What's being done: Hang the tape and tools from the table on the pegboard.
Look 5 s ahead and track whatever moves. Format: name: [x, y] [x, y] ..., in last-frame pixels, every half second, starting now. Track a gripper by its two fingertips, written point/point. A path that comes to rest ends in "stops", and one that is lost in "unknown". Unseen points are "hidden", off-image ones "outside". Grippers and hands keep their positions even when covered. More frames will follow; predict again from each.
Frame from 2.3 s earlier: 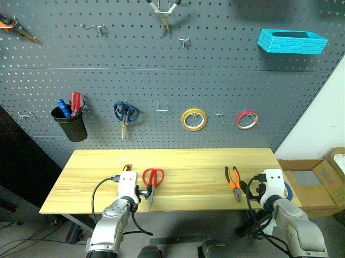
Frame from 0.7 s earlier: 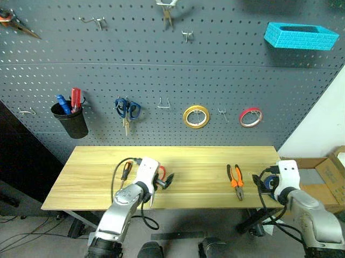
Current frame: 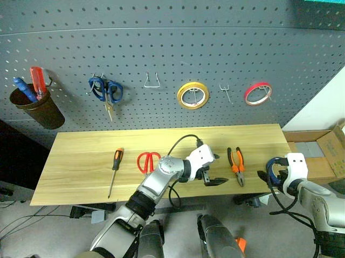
blue tape roll: [281, 170] [281, 168] [283, 166] [284, 165] [272, 165] [274, 162] [264, 140] [247, 109] [237, 104] [232, 105] [231, 101]
left gripper: [229, 180]/[220, 157] [233, 179]/[226, 155] [233, 177]/[226, 153] [232, 175]/[226, 150] [235, 173]/[230, 149] [234, 166]/[227, 142] [219, 149]/[206, 130] [206, 128]/[185, 116] [212, 128]/[191, 115] [212, 135]/[191, 123] [207, 157]/[188, 143]
right gripper: [257, 171]/[280, 160] [258, 169]/[280, 158] [259, 167]/[281, 157] [260, 166]/[281, 156] [256, 168]/[271, 163] [263, 169]/[271, 165] [249, 151]/[255, 146] [224, 123]/[232, 117] [219, 117]/[226, 111] [215, 134]/[229, 125] [219, 151]/[239, 141]

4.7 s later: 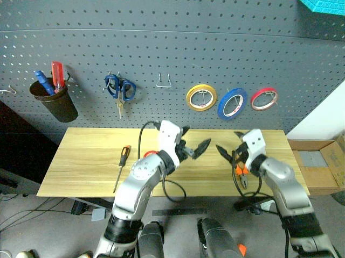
blue tape roll: [232, 104] [232, 99] [233, 94] [235, 92] stops
orange and black pliers: [241, 169] [241, 166] [242, 163] [243, 162] [244, 161] [244, 161] [245, 162] [246, 162] [247, 163] [249, 163] [242, 166]
red-handled scissors: [154, 170] [152, 168] [152, 166] stops
black and orange screwdriver: [122, 167] [120, 166] [118, 164] stops
left gripper: [211, 138]/[190, 126] [205, 164]/[187, 149] [199, 184]/[183, 164] [198, 187]/[183, 167] [202, 185]/[186, 164] [202, 185]/[186, 164] [202, 185]/[187, 164] [199, 187]/[184, 165] [198, 189]/[183, 168] stops
right gripper: [216, 144]/[234, 132] [222, 151]/[242, 143] [229, 151]/[251, 147] [230, 154]/[253, 149] [233, 152]/[256, 151] [234, 152]/[256, 153] [236, 152]/[257, 156] [238, 154]/[259, 158] [241, 157]/[258, 160] [241, 155]/[256, 158] [235, 157]/[250, 159]

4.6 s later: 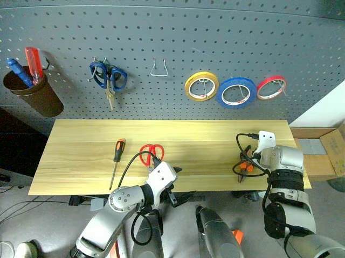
blue tape roll: [236, 93] [238, 93] [240, 92] [242, 98] [239, 108] [239, 111] [242, 109] [244, 105] [245, 104] [246, 103] [243, 101]
orange and black pliers: [248, 163] [241, 166] [234, 169] [213, 129] [191, 64] [178, 48] [178, 52] [189, 50] [183, 61] [178, 66] [173, 66]
red-handled scissors: [151, 163] [151, 164] [151, 164] [155, 166] [157, 171] [159, 172] [161, 170] [160, 167] stops
black and orange screwdriver: [116, 162] [117, 162] [117, 162] [121, 163] [124, 167] [127, 168] [129, 165] [127, 162] stops
left gripper: [197, 191]/[182, 169] [197, 190]/[182, 169] [198, 189]/[183, 168] [192, 166]/[173, 148] [182, 131]/[160, 120] [174, 117]/[151, 109] [167, 120]/[144, 112] [165, 121]/[141, 113] [165, 121]/[141, 113] [165, 126]/[141, 119] [165, 148]/[141, 142]
right gripper: [241, 155]/[255, 159] [234, 158]/[248, 159] [227, 161]/[242, 160] [203, 122]/[223, 119] [179, 59]/[205, 52] [165, 43]/[192, 36] [165, 46]/[192, 40] [176, 44]/[202, 37] [169, 55]/[196, 48] [165, 72]/[191, 61] [173, 125]/[191, 105]

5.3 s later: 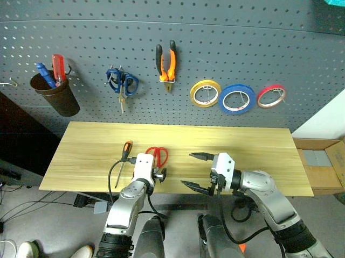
blue tape roll: [237, 99] [237, 98] [237, 98] [237, 98] [236, 98] [238, 98] [240, 103] [244, 113] [242, 116] stops
orange and black pliers: [167, 66] [165, 65] [165, 65] [165, 65] [164, 65] [166, 64] [173, 70] [182, 80] [183, 85] stops
red-handled scissors: [156, 166] [155, 166] [155, 166] [155, 166] [149, 163] [145, 163] [129, 137] [129, 101] [134, 99] [134, 106] [137, 110]
black and orange screwdriver: [123, 162] [122, 162] [122, 162] [122, 162] [122, 162] [123, 161] [127, 163] [133, 165] [134, 167] stops
left gripper: [165, 168]/[139, 164] [162, 176]/[135, 173] [162, 175]/[135, 171] [159, 174]/[133, 170] [148, 175]/[141, 173] [142, 174]/[138, 172] [126, 149]/[122, 148] [127, 115]/[123, 114] [132, 113]/[127, 112] [133, 120]/[128, 118] [136, 128]/[129, 127]
right gripper: [181, 181]/[189, 154] [174, 183]/[181, 154] [172, 178]/[180, 150] [168, 171]/[178, 145] [169, 167]/[180, 142] [169, 163]/[180, 139] [164, 130]/[182, 107] [159, 105]/[180, 83] [160, 100]/[182, 79] [160, 110]/[181, 89] [159, 119]/[179, 97]

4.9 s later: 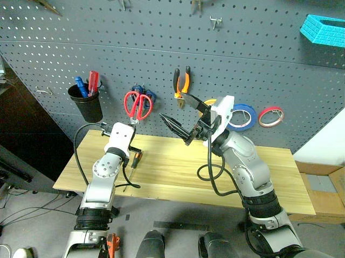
blue tape roll: [240, 117] [240, 117] [242, 114] [244, 105] [244, 99] [244, 98] [252, 102] [260, 106] stops
orange and black pliers: [181, 87] [181, 87] [181, 83] [178, 71] [173, 62] [173, 62] [184, 63] [193, 66] stops
red-handled scissors: [136, 111] [138, 107] [138, 102] [130, 93] [124, 88] [124, 87] [134, 84] [143, 85] stops
black and orange screwdriver: [134, 168] [134, 168] [133, 166] [129, 161] [126, 159] [124, 162] [77, 89] [58, 19] [67, 26] [76, 54] [84, 64]
left gripper: [135, 124]/[132, 123] [138, 144]/[118, 142] [134, 155]/[105, 151] [137, 151]/[110, 148] [139, 148]/[118, 147] [131, 153]/[123, 152] [82, 78]/[73, 77] [61, 11]/[52, 11] [70, 15]/[61, 15] [79, 23]/[58, 22] [88, 38]/[56, 37]
right gripper: [160, 113]/[180, 92] [159, 140]/[175, 117] [158, 163]/[171, 139] [157, 163]/[169, 140] [155, 159]/[168, 137] [156, 160]/[168, 138] [139, 126]/[155, 103] [129, 97]/[149, 81] [134, 92]/[155, 77] [136, 95]/[157, 79] [144, 102]/[163, 84]

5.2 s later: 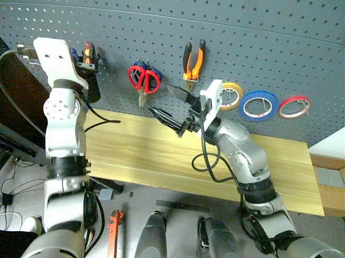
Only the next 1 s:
blue tape roll: [258, 105] [253, 111] [241, 117]
orange and black pliers: [192, 66] [191, 74] [183, 87]
red-handled scissors: [144, 84] [146, 91] [142, 104]
black and orange screwdriver: [87, 66] [98, 75] [98, 90]
left gripper: [92, 45]/[56, 43] [163, 128]/[135, 123] [156, 144]/[128, 140]
right gripper: [148, 106]/[166, 86] [182, 131]/[203, 118] [223, 149]/[249, 146]

